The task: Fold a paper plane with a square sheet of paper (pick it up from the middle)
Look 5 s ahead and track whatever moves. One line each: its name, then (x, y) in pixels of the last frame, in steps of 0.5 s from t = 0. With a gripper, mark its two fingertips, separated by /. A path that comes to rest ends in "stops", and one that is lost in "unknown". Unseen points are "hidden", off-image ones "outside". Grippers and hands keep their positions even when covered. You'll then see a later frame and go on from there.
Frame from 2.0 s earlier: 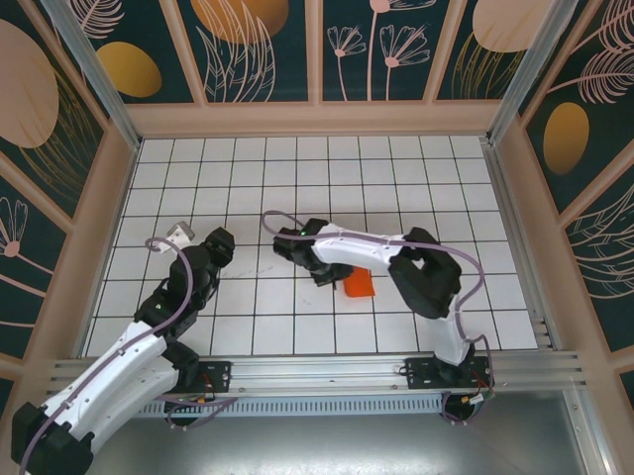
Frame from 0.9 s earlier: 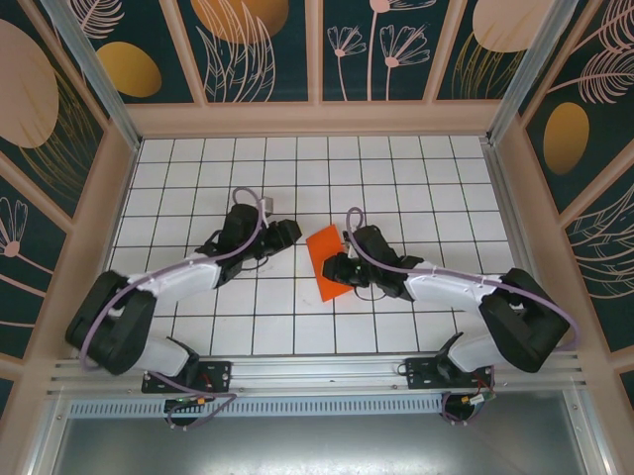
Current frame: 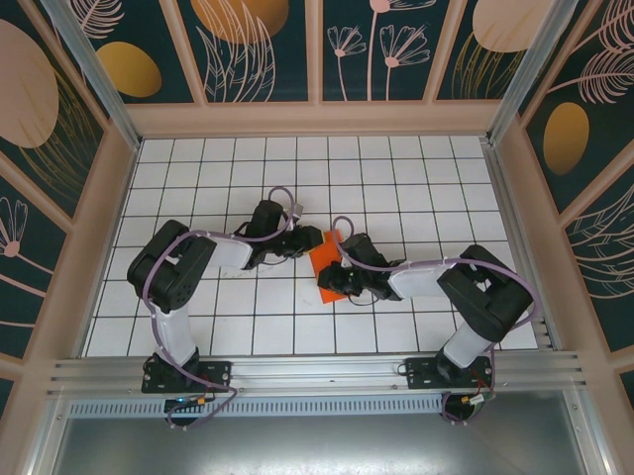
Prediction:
orange sheet of paper: (333, 266) (333, 266) (333, 267) (335, 284) (336, 282) (336, 282) (336, 282) (336, 282) (335, 282) (333, 278) (333, 277)
robot's left gripper: (318, 244)/(325, 240) (315, 248)/(320, 244) (315, 248)/(320, 245) (315, 248)/(319, 245) (310, 239)/(315, 236) (321, 258)/(326, 255) (320, 254)/(324, 252) (320, 254)/(323, 253) (320, 254)/(324, 252) (312, 232)/(320, 231) (312, 244)/(321, 242)
robot's right gripper: (318, 282)/(322, 283) (317, 283)/(321, 284) (309, 276)/(311, 277) (311, 298)/(313, 299) (312, 296)/(314, 296) (312, 295)/(314, 296) (311, 295)/(314, 296) (314, 310)/(317, 311) (323, 309)/(328, 311) (357, 270)/(367, 278) (343, 272)/(354, 279)

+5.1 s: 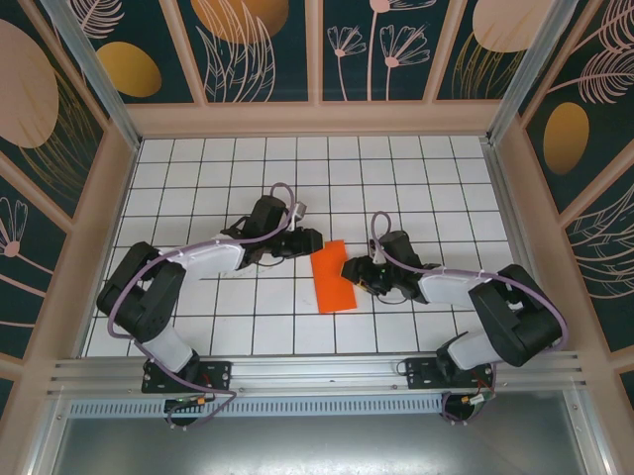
orange sheet of paper: (333, 277) (332, 276) (331, 272) (330, 269) (329, 265) (329, 265) (328, 265) (328, 267) (329, 269) stops
robot's left gripper: (315, 246)/(323, 244) (311, 254)/(319, 252) (301, 249)/(312, 250) (323, 283)/(337, 296) (328, 288)/(343, 307) (334, 286)/(340, 293) (333, 289)/(333, 289) (330, 292)/(330, 292) (330, 293)/(330, 294) (328, 298)/(328, 299) (322, 290)/(322, 290)
robot's right gripper: (342, 273)/(353, 280) (338, 271)/(343, 274) (336, 260)/(337, 261) (337, 261)/(340, 264) (336, 260)/(338, 262) (336, 262)/(339, 264) (339, 264)/(343, 269) (349, 249)/(356, 254) (334, 244)/(336, 246) (334, 254)/(336, 255) (330, 253)/(333, 253)

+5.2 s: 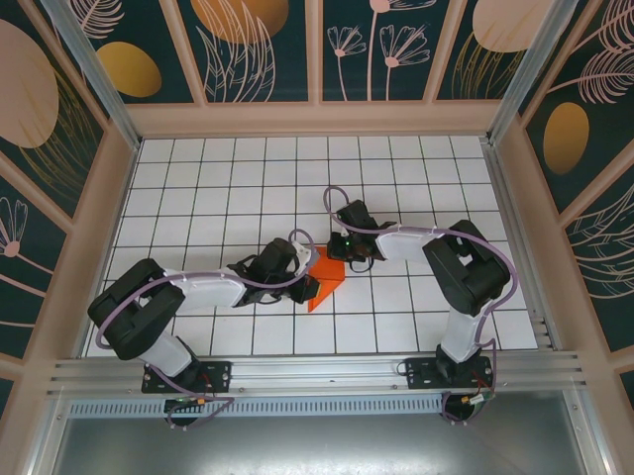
orange sheet of paper: (325, 273) (325, 273) (325, 273) (325, 273) (325, 273) (325, 273) (325, 273) (325, 273) (326, 272) (331, 269) (337, 266)
robot's right gripper: (330, 252)/(333, 253) (330, 253)/(332, 253) (330, 253)/(333, 253) (330, 253)/(333, 253) (330, 253)/(333, 253) (330, 253)/(333, 253) (330, 253)/(333, 253) (330, 253)/(333, 253) (329, 252)/(333, 253) (341, 246)/(346, 247) (334, 286)/(335, 287)

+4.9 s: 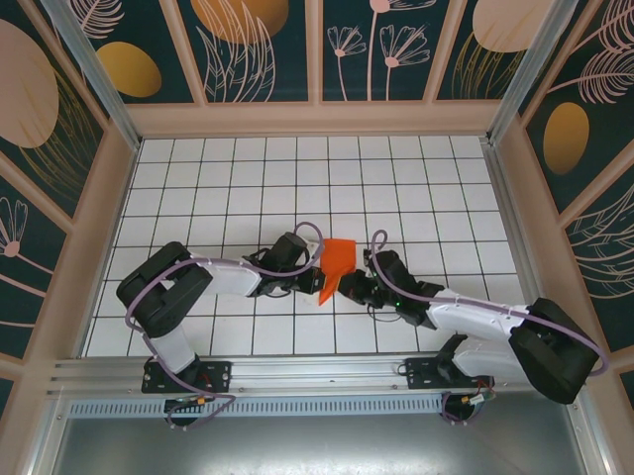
robot's right gripper: (338, 284)/(339, 285) (322, 301)/(322, 301) (320, 296)/(321, 296) (319, 298)/(319, 298) (318, 294)/(319, 295) (320, 297)/(321, 298) (326, 290)/(327, 291) (328, 291)/(329, 292) (342, 271)/(343, 272) (337, 269)/(339, 269) (339, 247)/(341, 248)

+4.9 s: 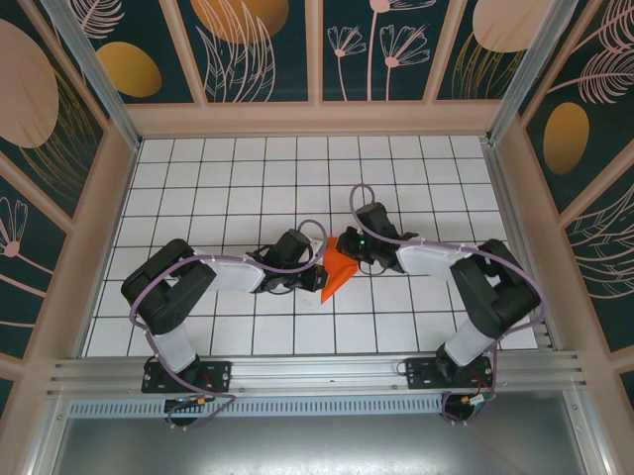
robot's right gripper: (339, 245)/(341, 245) (336, 248)/(338, 248) (336, 248)/(337, 248) (335, 247)/(336, 248) (335, 247)/(336, 247) (345, 237)/(348, 238) (329, 286)/(330, 286) (323, 296)/(323, 297) (323, 293)/(323, 293) (327, 284)/(328, 285) (331, 286)/(332, 287)

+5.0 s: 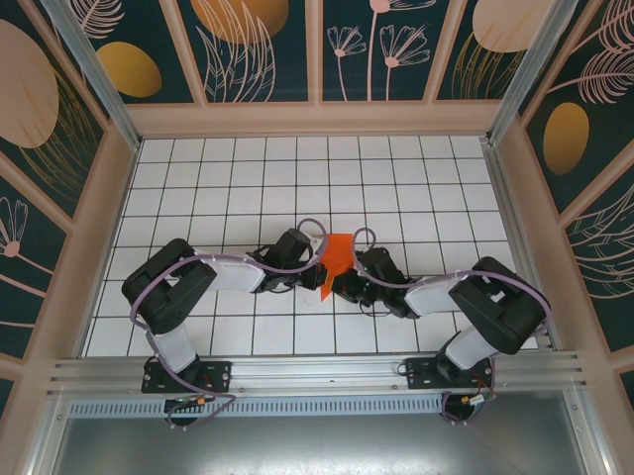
robot's left gripper: (324, 276)/(325, 276) (324, 276)/(325, 276) (324, 276)/(325, 276) (324, 276)/(324, 276) (324, 276)/(324, 276) (323, 276)/(324, 276) (323, 276)/(324, 276) (322, 277)/(322, 277) (321, 277)/(322, 277) (298, 267)/(307, 269) (325, 272)/(328, 272)
robot's right gripper: (332, 286)/(333, 286) (339, 279)/(340, 279) (342, 269)/(343, 270) (344, 270)/(345, 271) (347, 259)/(348, 260) (347, 263)/(349, 264) (350, 261)/(351, 262) (350, 256)/(352, 257) (338, 269)/(339, 270) stops

